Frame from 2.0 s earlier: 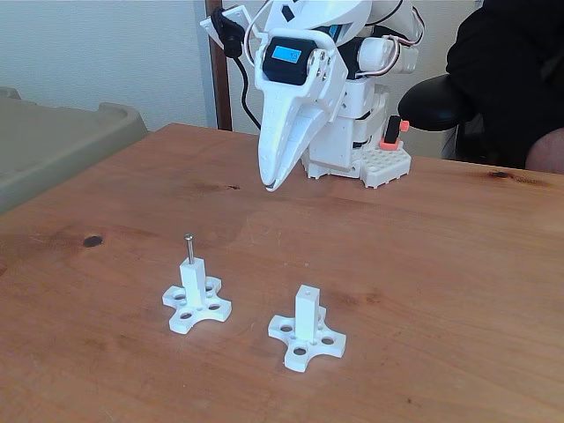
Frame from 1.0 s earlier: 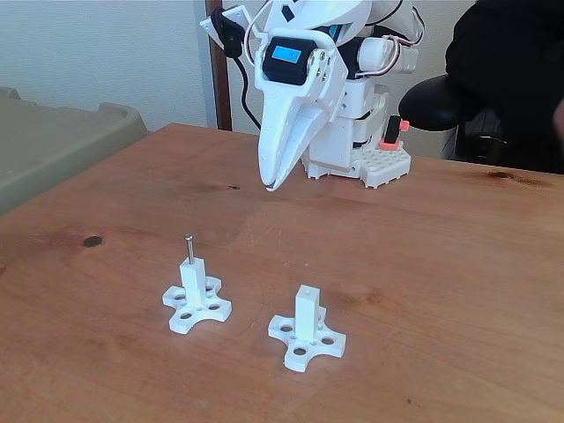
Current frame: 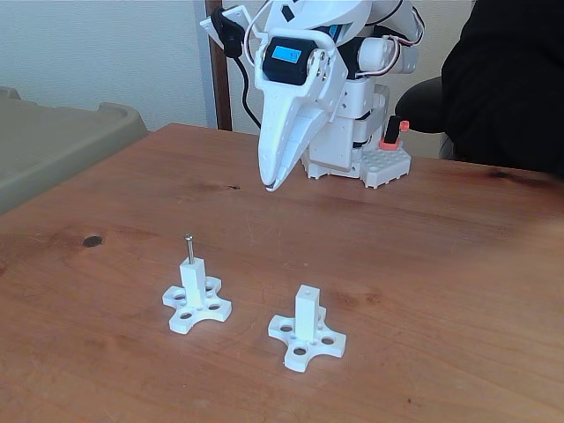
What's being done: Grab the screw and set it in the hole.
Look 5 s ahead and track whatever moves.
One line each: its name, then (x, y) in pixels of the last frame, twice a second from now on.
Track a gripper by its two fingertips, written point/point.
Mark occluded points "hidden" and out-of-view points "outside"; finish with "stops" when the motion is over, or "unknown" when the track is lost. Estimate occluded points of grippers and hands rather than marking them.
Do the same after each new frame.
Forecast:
gripper: (274, 186)/(274, 186) (275, 187)/(275, 187) (275, 187)/(275, 187) (278, 184)/(278, 184) (273, 145)/(273, 145) (254, 139)/(254, 139) (235, 146)/(227, 147) (206, 164)/(185, 168) (207, 186)/(185, 194) (203, 202)/(180, 211) (194, 216)/(171, 226)

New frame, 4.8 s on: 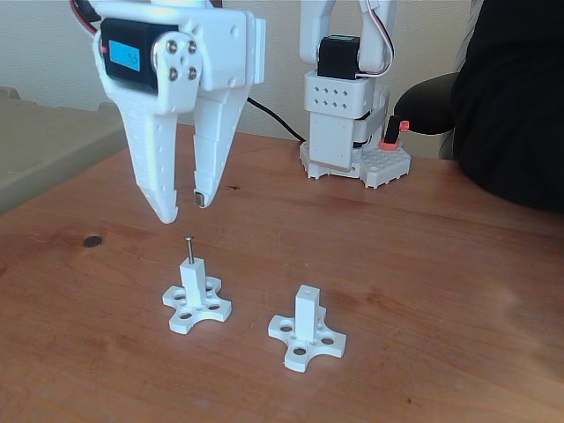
silver screw: (190, 251) (190, 251) (190, 251) (190, 251) (190, 251) (190, 251) (190, 251) (190, 251) (191, 250) (191, 250) (232, 241)
gripper: (196, 210)/(173, 220) (194, 223)/(170, 233) (197, 230)/(174, 242) (193, 240)/(170, 253) (195, 243)/(172, 255) (192, 246)/(174, 256) (190, 248)/(172, 257) (194, 252)/(179, 261) (194, 251)/(189, 254) (189, 254)/(187, 256) (181, 243)/(179, 244)

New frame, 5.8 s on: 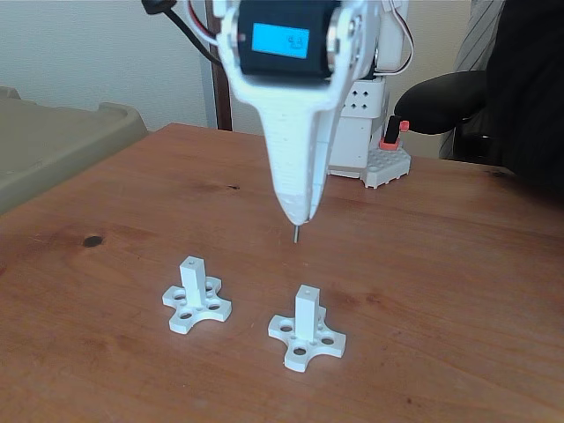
silver screw: (297, 227) (301, 238) (303, 249) (305, 256) (310, 262) (312, 269) (310, 278) stops
gripper: (300, 222)/(299, 223) (309, 238)/(309, 239) (309, 245)/(308, 247) (307, 252)/(306, 254) (318, 263)/(317, 264) (317, 266)/(316, 267) (316, 277)/(316, 279) (316, 277)/(316, 279) (317, 277)/(316, 279) (317, 280)/(316, 282) (310, 281)/(309, 283)

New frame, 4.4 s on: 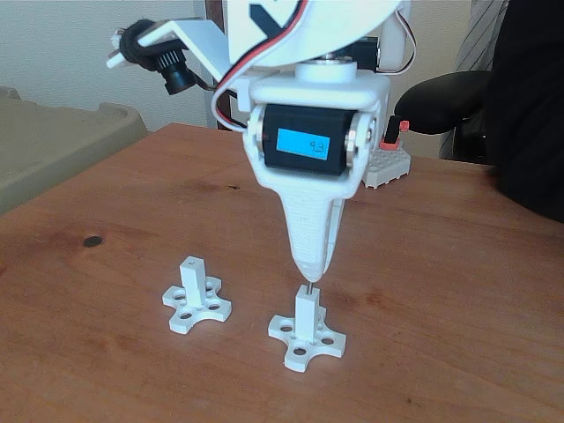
gripper: (317, 280)/(316, 282) (311, 281)/(310, 283) (309, 281)/(309, 283) (310, 278)/(310, 280) (314, 281)/(313, 283) (314, 281)/(313, 285) (314, 288)/(309, 299) (304, 280)/(291, 307) (284, 265)/(261, 302) (253, 198)/(230, 210) (280, 108)/(280, 108)

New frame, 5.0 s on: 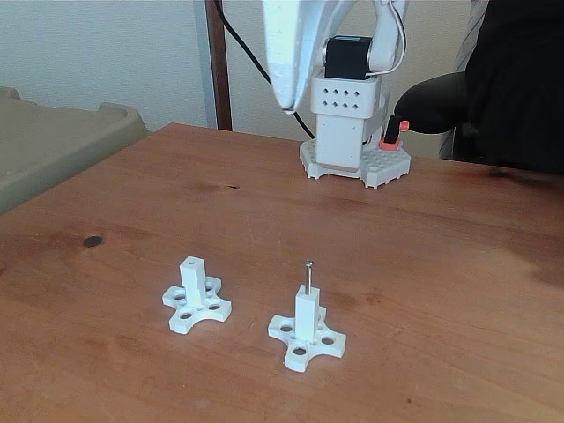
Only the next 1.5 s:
gripper: (280, 108)/(280, 108) (298, 154)/(298, 154) (292, 178)/(292, 178) (291, 178)/(291, 178)

